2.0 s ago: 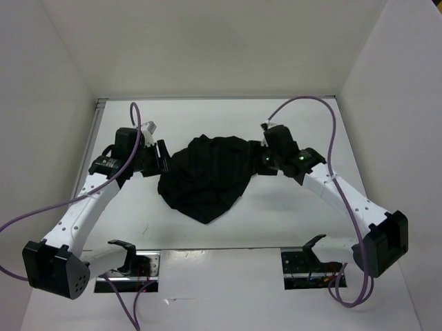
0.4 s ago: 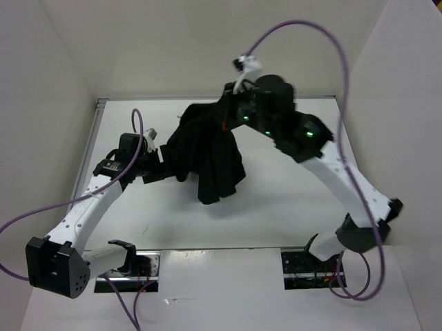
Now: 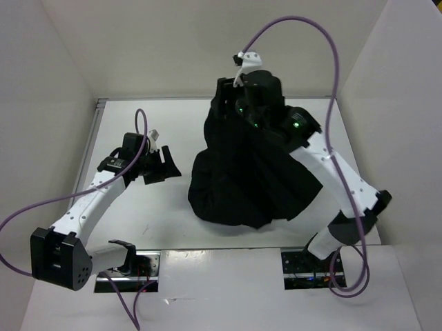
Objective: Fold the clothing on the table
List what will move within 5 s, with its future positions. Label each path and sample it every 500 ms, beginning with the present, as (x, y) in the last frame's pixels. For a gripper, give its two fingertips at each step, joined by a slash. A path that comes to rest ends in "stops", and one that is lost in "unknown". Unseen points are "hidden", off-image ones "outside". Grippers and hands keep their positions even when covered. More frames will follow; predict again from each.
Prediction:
black pleated skirt: (247, 173) (243, 192) (243, 192) (238, 178) (245, 175) (251, 177) (251, 177) (252, 177) (241, 166) (223, 146) (253, 186)
robot's left gripper: (165, 178)/(180, 174) (168, 180)/(183, 175) (171, 176)/(186, 171) (171, 176)/(186, 171) (172, 177)/(187, 172) (173, 179)/(188, 174) (173, 179)/(188, 175) (173, 179)/(188, 174) (175, 175)/(190, 170) (171, 152)/(185, 147) (160, 153)/(174, 148)
robot's right gripper: (214, 101)/(229, 98) (234, 123)/(251, 122) (218, 168)/(228, 166) (227, 153)/(227, 153) (283, 155)/(301, 160) (263, 147)/(278, 151) (258, 154)/(261, 155) (263, 160)/(269, 161) (257, 138)/(257, 138) (237, 104)/(237, 104) (303, 156)/(312, 161)

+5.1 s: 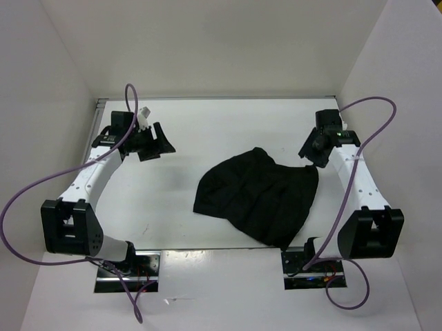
black pleated skirt: (261, 196) (261, 196) (261, 196) (247, 182) (238, 162) (245, 158) (257, 165) (260, 169) stops
robot's left gripper: (160, 155)/(174, 150) (189, 159)/(200, 157) (205, 155)/(216, 155) (201, 159)/(213, 159) (186, 149)/(198, 147) (183, 154)/(196, 152) (187, 154)/(198, 153) (187, 161)/(198, 160) (213, 190)/(220, 193) (217, 181)/(227, 191) (234, 189)/(235, 191)
robot's right gripper: (303, 157)/(313, 163) (262, 156)/(274, 160) (245, 161)/(254, 163) (242, 156)/(242, 156) (264, 91)/(264, 91) (270, 110)/(270, 110) (267, 114)/(267, 114) (287, 133)/(300, 137) (303, 124)/(317, 131) stops

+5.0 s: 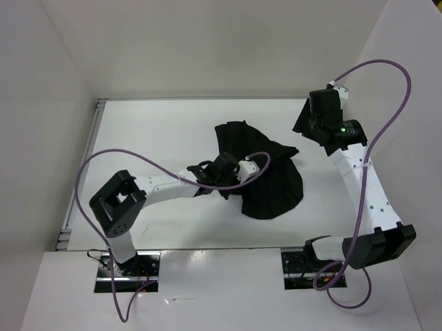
black pleated skirt: (260, 170) (266, 176) (224, 204) (220, 199) (218, 196) (218, 194) (219, 193) (222, 183) (225, 183) stops
robot's left gripper: (234, 189)/(235, 191) (234, 168)/(234, 168) (217, 177)/(217, 177) (201, 152)/(201, 152) (200, 151)/(200, 151) (196, 152)/(196, 152) (195, 153)/(195, 153) (184, 150)/(184, 150) (175, 129)/(192, 132) (184, 135)/(192, 136) (192, 142)/(198, 142)
robot's right gripper: (301, 126)/(316, 132) (299, 141)/(314, 147) (282, 148)/(296, 153) (266, 161)/(274, 165) (249, 171)/(256, 175) (245, 167)/(247, 169) (242, 163)/(243, 164) (262, 148)/(262, 148) (274, 151)/(274, 151) stops

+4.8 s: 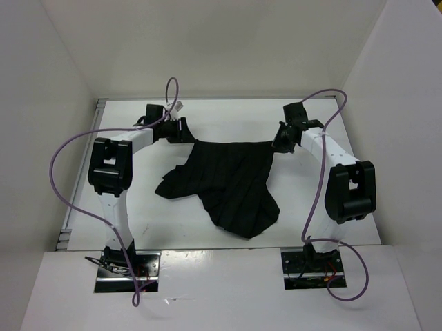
black pleated skirt: (227, 184) (227, 184) (229, 180) (234, 146) (242, 104) (232, 155) (225, 157) (226, 157) (227, 168) (227, 174) (227, 173)
robot's left gripper: (188, 141)/(196, 141) (192, 144)/(198, 143) (200, 147)/(200, 147) (193, 93)/(193, 93) (181, 90)/(181, 90) (171, 102)/(171, 102) (185, 121)/(185, 121) (181, 114)/(181, 114) (180, 155)/(182, 154) (166, 156)/(175, 153) (197, 144)/(197, 144)
robot's right gripper: (274, 150)/(274, 150) (275, 151)/(275, 151) (275, 152)/(275, 152) (286, 107)/(286, 107) (293, 102)/(293, 102) (304, 105)/(304, 105) (272, 127)/(272, 127) (276, 117)/(276, 117) (273, 161)/(273, 161) (272, 169)/(280, 171) (264, 181)/(268, 183)

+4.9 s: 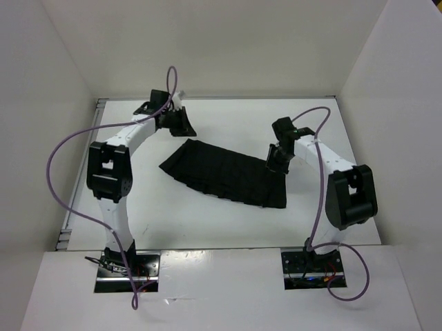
black pleated skirt: (227, 174) (227, 170) (228, 166) (228, 164) (227, 164) (223, 164) (224, 164) (228, 160) (224, 157) (217, 157) (210, 156)
robot's left gripper: (196, 134)/(196, 134) (191, 159)/(191, 159) (190, 161)/(190, 161) (185, 153)/(185, 153) (188, 148)/(188, 148) (214, 152)/(214, 152) (224, 179)/(224, 179) (234, 177)/(234, 177) (194, 136)/(195, 136) (182, 159)/(182, 159) (186, 159)/(187, 159)
robot's right gripper: (265, 176)/(269, 178) (260, 176)/(264, 178) (264, 149)/(278, 152) (285, 153)/(299, 159) (273, 153)/(284, 161) (265, 164)/(265, 164) (269, 164)/(269, 164) (265, 146)/(265, 146) (261, 138)/(261, 138) (232, 132)/(232, 132) (193, 141)/(193, 141)

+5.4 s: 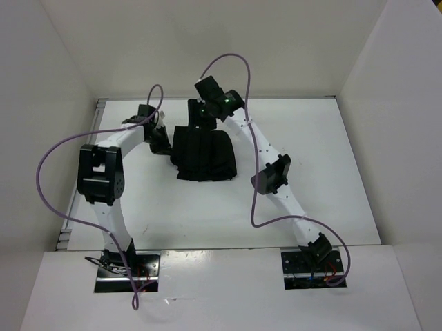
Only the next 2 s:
robot's left gripper: (173, 154)/(173, 154) (184, 129)/(184, 129) (189, 163)/(189, 163) (188, 171)/(190, 170) (173, 145)/(180, 144)
robot's right gripper: (189, 130)/(200, 130) (236, 129)/(251, 128) (256, 164)/(270, 161) (246, 155)/(256, 152) (273, 150)/(292, 150)

